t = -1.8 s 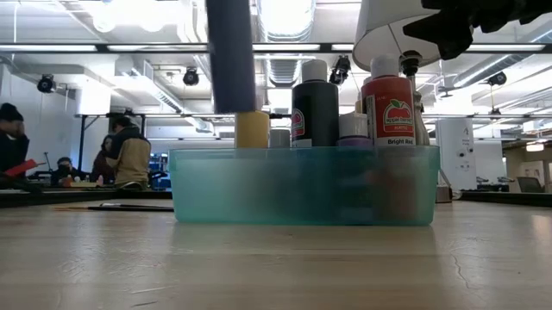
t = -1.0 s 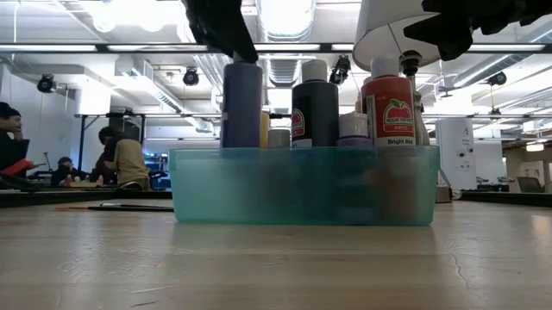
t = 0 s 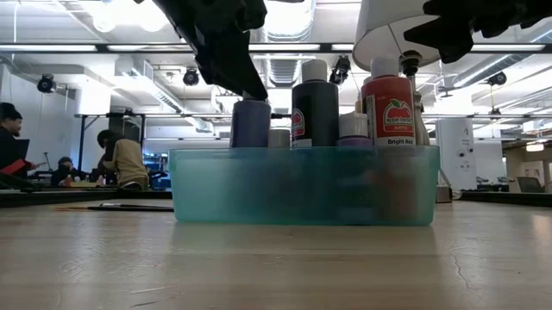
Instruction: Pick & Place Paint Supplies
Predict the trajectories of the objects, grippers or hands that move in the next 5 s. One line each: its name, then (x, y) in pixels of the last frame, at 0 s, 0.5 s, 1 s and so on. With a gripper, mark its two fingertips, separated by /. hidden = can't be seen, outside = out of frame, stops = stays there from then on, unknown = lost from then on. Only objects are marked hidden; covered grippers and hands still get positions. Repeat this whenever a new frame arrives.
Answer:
robot's left gripper: (258, 101)/(261, 96) (258, 93)/(262, 84) (217, 45)/(215, 31) (192, 40)/(194, 31) (194, 40)/(196, 32) (194, 40)/(196, 32) (194, 40)/(196, 32) (194, 40)/(196, 32) (194, 41)/(196, 32) (195, 43)/(198, 35) (173, 94)/(173, 96)
robot's right gripper: (412, 26)/(396, 50) (411, 28)/(396, 49) (413, 26)/(395, 51) (413, 20)/(395, 50) (464, 46)/(440, 71) (489, 14)/(464, 47) (498, 5)/(474, 37) (496, 8)/(476, 35) (495, 10)/(477, 34) (497, 7)/(475, 36) (500, 4)/(473, 38)

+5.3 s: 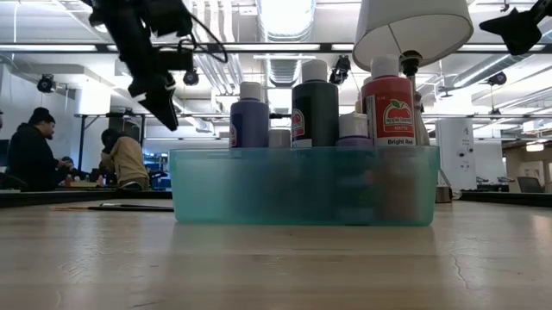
black paintbrush with gold ferrule: hidden hidden hidden hidden hidden hidden hidden (209, 202) (209, 181) (218, 134) (226, 96)
robot's left gripper: (175, 122)/(174, 125) (179, 153)/(175, 157) (178, 177)/(172, 179) (177, 188)/(172, 191) (178, 199)/(171, 202) (183, 198)/(178, 201) (177, 201)/(175, 202) (169, 198)/(169, 198) (166, 184)/(166, 184) (178, 133)/(178, 133) (187, 110)/(187, 110)
robot's right gripper: (501, 2)/(472, 40) (502, 1)/(472, 40) (499, 4)/(474, 38) (497, 7)/(475, 36) (495, 9)/(476, 34) (496, 9)/(476, 34) (498, 6)/(474, 37) (501, 3)/(473, 39) (503, 0)/(472, 40) (497, 4)/(473, 37) (480, 12)/(466, 36)

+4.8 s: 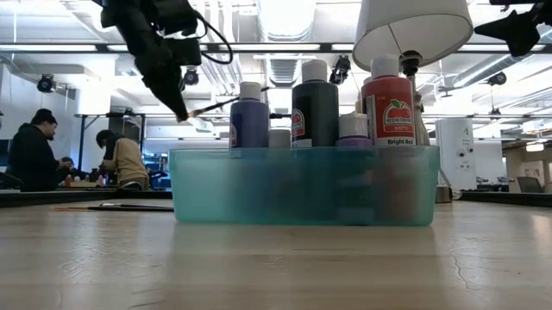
black paintbrush with gold ferrule: (225, 103) (227, 72) (230, 23) hidden hidden hidden hidden hidden hidden hidden hidden
robot's left gripper: (184, 116)/(184, 116) (187, 96)/(187, 95) (206, 28)/(206, 28) outside outside outside outside outside outside outside (264, 9)/outside
robot's right gripper: (481, 17)/(467, 43) outside outside (345, 3)/outside outside outside outside outside outside outside outside

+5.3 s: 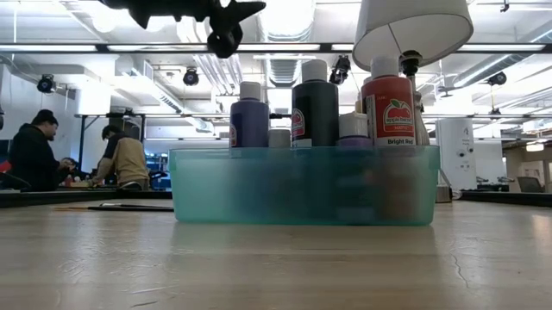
robot's left gripper: (262, 6)/outside (263, 10)/outside (264, 10)/outside (264, 10)/outside (263, 10)/outside (263, 11)/outside (264, 9)/outside (191, 31)/(192, 21) (122, 63)/(119, 61) (83, 120)/(76, 121) (72, 149)/(64, 151)

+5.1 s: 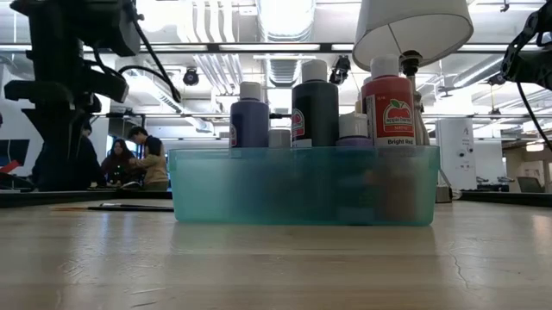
black paintbrush with copper ferrule: (122, 208) (122, 208) (122, 208) (122, 208) (122, 208) (125, 208) (126, 198) (117, 183) (156, 116) hidden hidden
robot's left gripper: (72, 151)/(64, 152) (57, 178)/(47, 182) (67, 180)/(56, 184) (65, 193)/(54, 196) (63, 202)/(51, 205) (59, 203)/(58, 204) (54, 197)/(54, 197) (43, 179)/(43, 179) (94, 147)/(94, 147) (188, 56)/(188, 56) outside

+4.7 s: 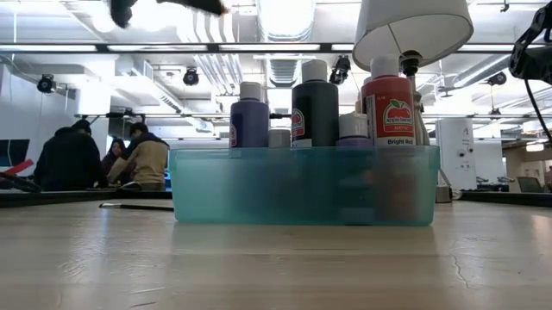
black paintbrush with copper ferrule: hidden hidden hidden (328, 2) (328, 2) (327, 2) (327, 2) (321, 4) (311, 4) (298, 2) hidden
robot's left gripper: (220, 15)/(220, 15) outside outside outside outside outside outside outside outside outside outside

